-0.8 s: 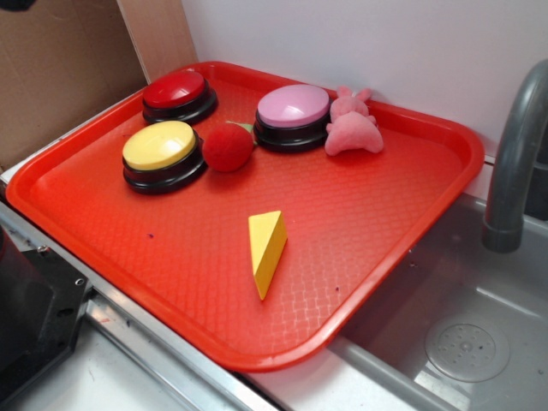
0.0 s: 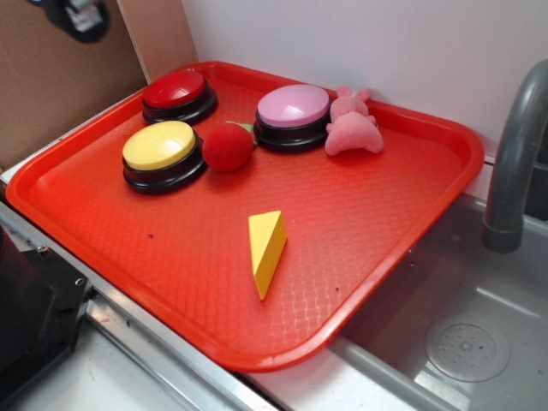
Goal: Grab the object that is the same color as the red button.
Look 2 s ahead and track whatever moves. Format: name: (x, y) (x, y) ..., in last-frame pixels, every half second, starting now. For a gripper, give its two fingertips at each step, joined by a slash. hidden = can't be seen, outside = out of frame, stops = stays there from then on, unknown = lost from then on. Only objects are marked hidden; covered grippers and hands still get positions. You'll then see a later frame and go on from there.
robot's right gripper: (59, 4)/(98, 30) (172, 51)/(204, 91) (207, 98)/(234, 142) (218, 130)/(244, 173) (217, 139)/(237, 171)

